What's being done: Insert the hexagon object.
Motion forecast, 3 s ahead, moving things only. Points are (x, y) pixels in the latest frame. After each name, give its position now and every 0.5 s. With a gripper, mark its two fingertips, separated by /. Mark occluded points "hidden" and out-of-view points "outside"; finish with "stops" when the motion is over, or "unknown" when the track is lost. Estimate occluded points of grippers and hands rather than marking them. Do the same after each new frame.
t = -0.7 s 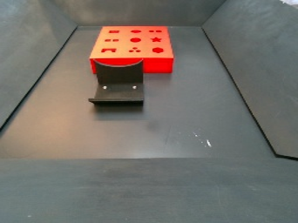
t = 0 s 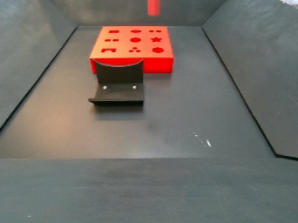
red hexagonal peg: (154, 4) (151, 12) (150, 20) (157, 23) (161, 25) (160, 29) (158, 33)
robot gripper: outside outside outside outside (155, 8)/(171, 9) (154, 17)/(169, 17) (151, 25)/(166, 25)

